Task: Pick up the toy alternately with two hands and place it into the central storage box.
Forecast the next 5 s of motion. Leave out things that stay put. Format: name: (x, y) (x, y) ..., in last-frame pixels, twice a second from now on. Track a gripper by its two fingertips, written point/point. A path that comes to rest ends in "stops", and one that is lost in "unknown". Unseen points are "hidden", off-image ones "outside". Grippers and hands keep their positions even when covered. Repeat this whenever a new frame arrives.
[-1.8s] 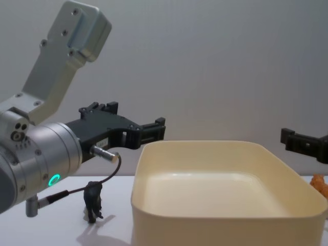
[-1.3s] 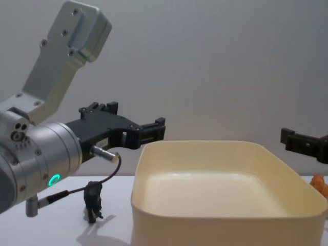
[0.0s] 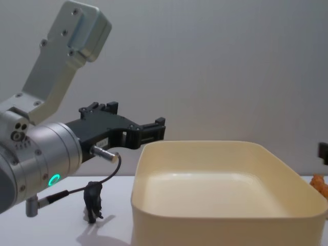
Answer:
yellow toy sheep: hidden hidden hidden hidden hidden hidden hidden (327, 97) (297, 115) (258, 195) (244, 215)
right gripper: (321, 150)/(327, 152) outside outside outside outside outside outside outside (269, 126)/(280, 124) (233, 129)/(263, 124) (240, 125)/(277, 120)

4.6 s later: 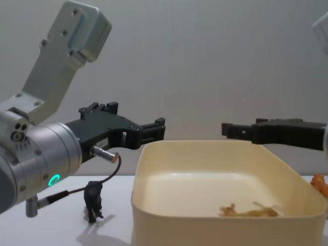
yellow toy sheep: (251, 214) (243, 215) stops
orange striped toy tiger: (321, 189) (321, 189) (321, 189) (321, 189) (321, 189) (321, 189) (321, 189) (321, 189) (324, 174) (324, 147) (281, 134)
right gripper: (224, 130)/(259, 125) (243, 124)/(281, 119) (300, 133)/(315, 130) (323, 153)/(327, 150) (323, 173)/(327, 171) (316, 188)/(327, 185) (313, 195)/(327, 192) (317, 196)/(327, 193) (323, 178)/(327, 176) (319, 151)/(326, 149) (271, 134)/(281, 132)

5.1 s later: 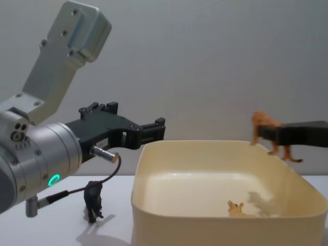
orange striped toy tiger: (271, 133) (212, 187) (201, 197) stops
black toy panther: (93, 199) (93, 199) (93, 199) (93, 199) (93, 199) (93, 199) (93, 199) (93, 199) (93, 199) (97, 198) (98, 189)
left gripper: (114, 108)/(161, 127) (114, 108)/(161, 127) (114, 108)/(161, 127) (114, 109)/(161, 127) (101, 115)/(150, 130) (77, 137)/(127, 147) (72, 165)/(120, 173) (75, 177)/(121, 183) (81, 186)/(121, 191) (98, 186)/(117, 189) (104, 179)/(112, 180)
right gripper: (260, 131)/(270, 129) (219, 140)/(240, 137) (214, 136)/(247, 131) (239, 121)/(276, 117) (254, 113)/(291, 110) (258, 110)/(296, 108) stops

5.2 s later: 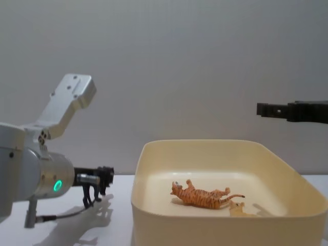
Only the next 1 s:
black toy panther: (96, 184) (108, 144) (139, 120)
left gripper: (102, 173)/(111, 175) (113, 134)/(122, 136) (140, 106)/(153, 109)

